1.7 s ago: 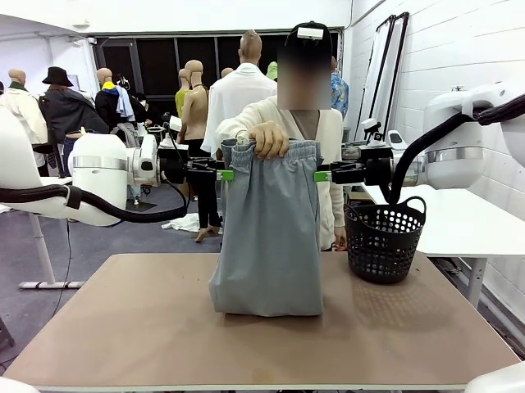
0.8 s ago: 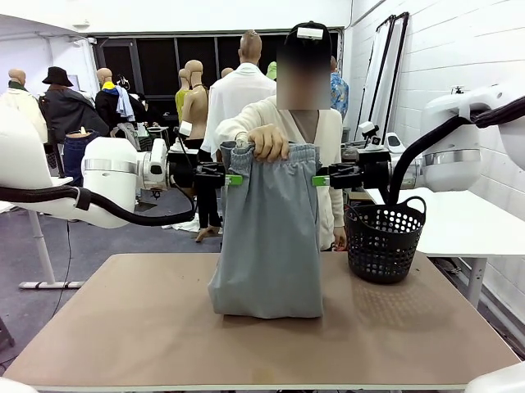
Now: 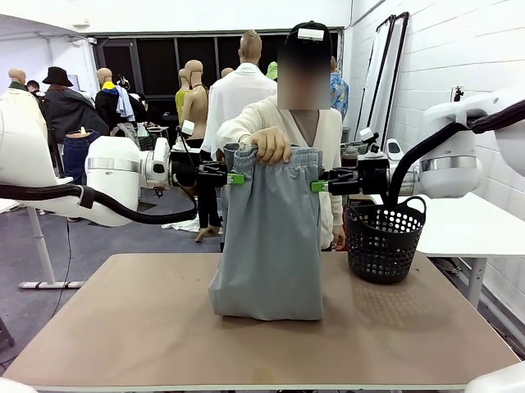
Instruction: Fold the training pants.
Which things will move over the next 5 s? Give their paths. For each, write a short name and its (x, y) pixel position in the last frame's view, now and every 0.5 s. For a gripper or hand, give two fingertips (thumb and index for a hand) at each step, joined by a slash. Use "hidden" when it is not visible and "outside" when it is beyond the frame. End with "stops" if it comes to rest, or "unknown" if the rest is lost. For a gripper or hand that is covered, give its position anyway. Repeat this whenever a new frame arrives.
hand on the left: (282, 154)/(286, 162) (282, 154)/(286, 162) (283, 155)/(287, 163) (284, 154)/(288, 162) (285, 154)/(290, 162) (286, 154)/(291, 162) (286, 154)/(291, 162) (285, 152)/(289, 159) (285, 147)/(287, 151) (289, 145)/(289, 143) (294, 142)/(291, 134)
robot's left gripper: (244, 180)/(244, 170) (249, 181)/(249, 172) (251, 182)/(252, 173) (255, 181)/(256, 172) (261, 182)/(263, 174) (263, 179)/(265, 172) (269, 185)/(266, 179) (271, 183)/(268, 178) (270, 175)/(269, 172) (266, 176)/(265, 176) (266, 180)/(265, 180)
robot's right gripper: (314, 178)/(311, 186) (304, 179)/(305, 185) (306, 179)/(309, 183) (299, 179)/(302, 184) (293, 179)/(297, 184) (289, 179)/(291, 185) (286, 175)/(287, 182) (285, 173)/(286, 180) (279, 173)/(279, 176) (275, 176)/(275, 177) (276, 178)/(276, 179)

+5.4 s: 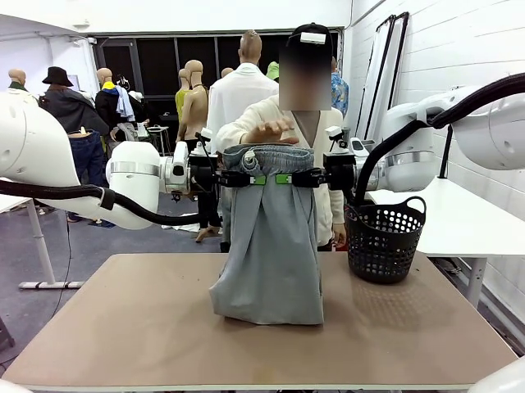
grey training pants: (269, 237) (269, 237) (269, 237) (269, 237) (269, 237) (269, 237) (269, 237) (269, 237) (267, 242) (264, 229) (261, 207)
black perforated basket: (383, 242) (383, 242) (383, 242) (383, 242) (383, 242) (383, 242) (381, 240) (372, 230) (375, 200) (390, 187) (407, 183)
hand on the left: (298, 140)/(292, 127) outside outside outside outside outside outside outside outside outside (392, 164)/(413, 178)
hand on the right: (336, 242)/(337, 247) (333, 243)/(335, 249) (336, 246)/(339, 251) (340, 248)/(343, 253) (343, 246)/(346, 252) (345, 240)/(349, 243) (370, 202)/(379, 203) (367, 202)/(374, 204) outside outside (385, 164)/(392, 170)
robot's left gripper: (266, 180)/(265, 179) (266, 180)/(265, 179) (266, 180)/(265, 179) (266, 180)/(265, 179) (266, 180)/(265, 179) (266, 180)/(265, 179) (266, 180)/(265, 179) (265, 181)/(265, 181) (261, 188)/(260, 187) (260, 174)/(260, 174) (260, 147)/(259, 147)
robot's right gripper: (276, 178)/(276, 179) (276, 178)/(276, 179) (276, 178)/(276, 179) (276, 178)/(276, 179) (276, 178)/(276, 179) (276, 178)/(276, 179) (276, 178)/(276, 179) (276, 179)/(276, 180) (270, 186)/(271, 186) (263, 172)/(264, 173) (260, 146)/(260, 147)

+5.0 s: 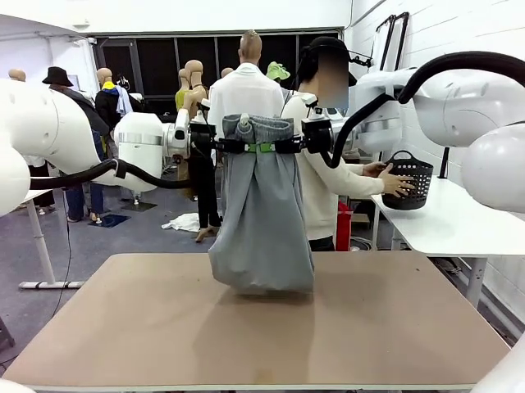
grey training pants: (261, 207) (258, 197) (258, 195) (258, 198) (258, 204) (258, 220) (257, 233) (256, 238) (256, 245) (256, 261) (258, 273)
black perforated basket: (407, 183) (418, 191) stops
hand on the left: (392, 164)/(413, 178) (406, 173)/(426, 188) (395, 192)/(406, 197) outside outside outside outside outside outside outside outside
hand on the right: (385, 164)/(392, 170) (400, 169)/(405, 176) (378, 173)/(377, 185) outside outside outside outside outside outside outside outside
robot's left gripper: (260, 147)/(259, 147) (256, 138)/(255, 138) (256, 138)/(255, 138) (257, 141)/(256, 141) (257, 152)/(257, 151) (255, 172)/(255, 172) (249, 195)/(248, 196) (249, 199)/(248, 199) (248, 206)/(248, 207) (249, 233)/(249, 234) (252, 245)/(252, 247)
robot's right gripper: (260, 146)/(260, 147) (257, 137)/(257, 138) (257, 137)/(258, 138) (259, 139)/(259, 140) (258, 150)/(258, 151) (257, 169)/(257, 169) (260, 194)/(260, 194) (260, 197)/(260, 197) (260, 204)/(260, 204) (262, 232)/(262, 232) (266, 245)/(266, 244)

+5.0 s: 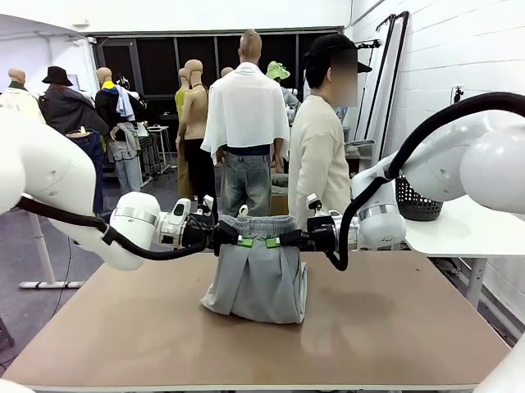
grey training pants: (258, 273) (258, 275) (258, 276) (259, 276) (259, 279) (260, 282) (260, 285) stops
robot's left gripper: (252, 245)/(252, 247) (253, 244)/(253, 246) (254, 245)/(254, 247) (253, 244)/(253, 246) (253, 248)/(252, 250) (256, 254)/(256, 256) (258, 261)/(257, 263) (258, 263)/(257, 265) (249, 257)/(245, 267) (239, 252)/(232, 272) (225, 249)/(218, 270)
robot's right gripper: (266, 245)/(266, 244) (267, 245)/(267, 244) (266, 245)/(266, 244) (264, 246)/(264, 245) (264, 250)/(263, 249) (267, 256)/(266, 255) (269, 263)/(268, 261) (269, 265)/(269, 264) (283, 269)/(278, 261) (299, 271)/(288, 255) (310, 272)/(297, 256)

